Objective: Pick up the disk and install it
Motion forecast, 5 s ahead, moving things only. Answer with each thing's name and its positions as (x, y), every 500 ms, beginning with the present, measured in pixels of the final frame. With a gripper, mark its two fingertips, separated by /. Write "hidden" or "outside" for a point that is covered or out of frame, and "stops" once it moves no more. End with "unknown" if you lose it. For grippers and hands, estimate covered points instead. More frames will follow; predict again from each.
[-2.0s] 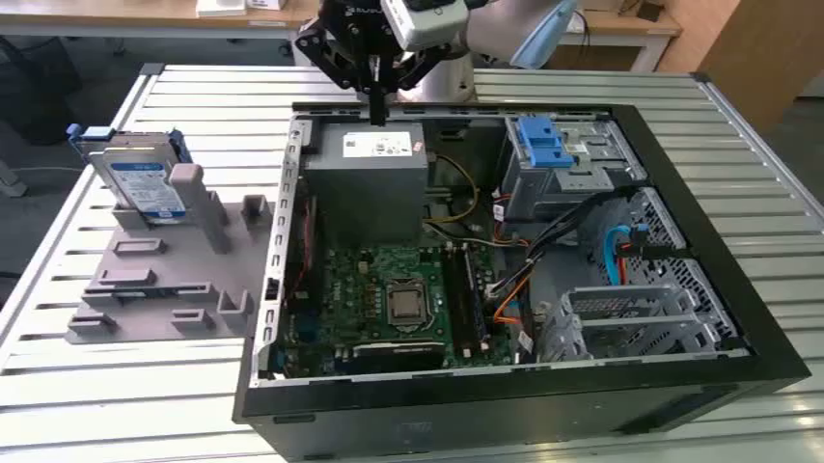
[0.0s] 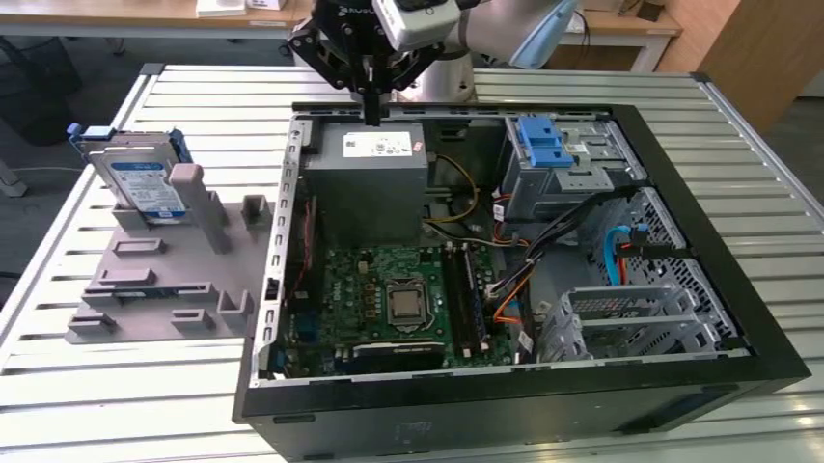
gripper: (376, 122)/(376, 122) (371, 123)/(371, 123) (370, 123)/(370, 123) (369, 123)/(368, 123) (368, 124)/(367, 124) (366, 124)/(365, 124) (364, 124)/(364, 124) (358, 124)/(357, 124) (357, 124)/(356, 124) stops

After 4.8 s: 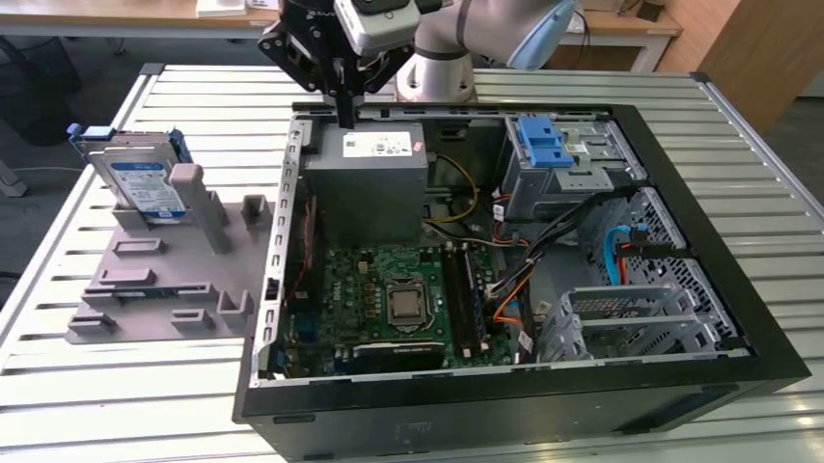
gripper: (351, 125)/(351, 125) (350, 125)/(349, 125) (348, 125)/(348, 125) (347, 126)/(347, 126) (336, 128)/(335, 128) (334, 128)/(333, 128) (333, 128)/(332, 128) (331, 128)/(330, 128) (329, 129)/(328, 128) stops

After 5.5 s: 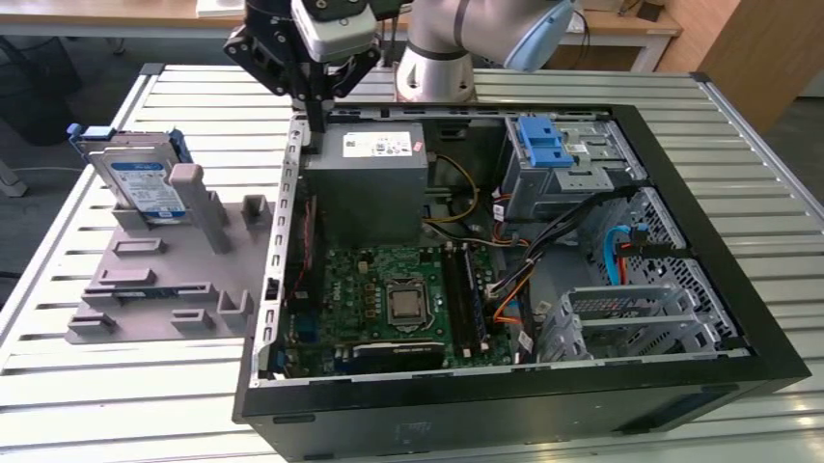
gripper: (323, 129)/(322, 129) (322, 129)/(321, 129) (321, 129)/(320, 129) (319, 130)/(319, 130) (318, 130)/(317, 130) (313, 130)/(313, 130) (310, 130)/(309, 130) (308, 130)/(307, 130) stops

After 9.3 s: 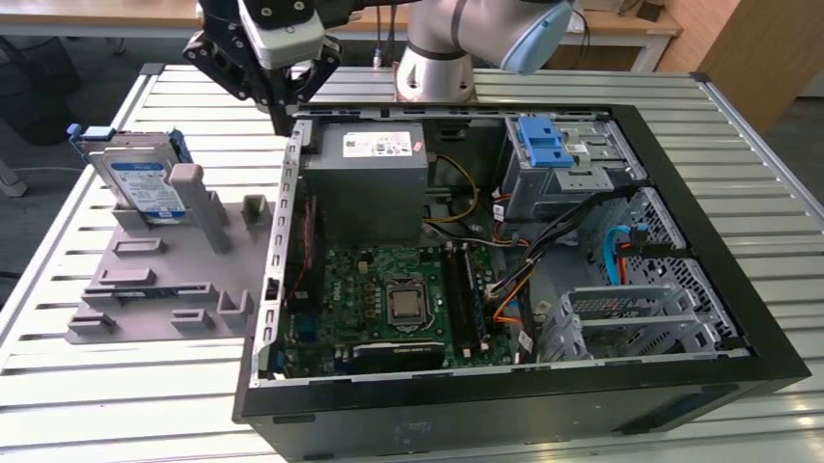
gripper: (290, 133)/(289, 133) (286, 135)/(285, 135) (285, 135)/(284, 135) (283, 136)/(283, 136) (281, 136)/(281, 136) (280, 136)/(280, 136) (279, 137)/(279, 137) stops

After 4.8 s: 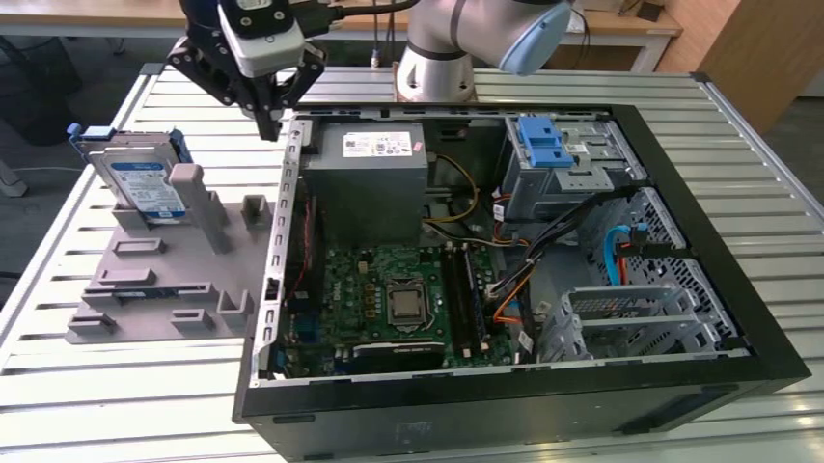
gripper: (275, 138)/(275, 138) (269, 138)/(268, 138) (257, 136)/(257, 136) (251, 136)/(250, 136) (250, 136)/(250, 136) (250, 136)/(250, 136) (249, 135)/(249, 135) (248, 131)/(248, 131) (233, 128)/(232, 128) (211, 126)/(210, 126) (188, 125)/(188, 125)

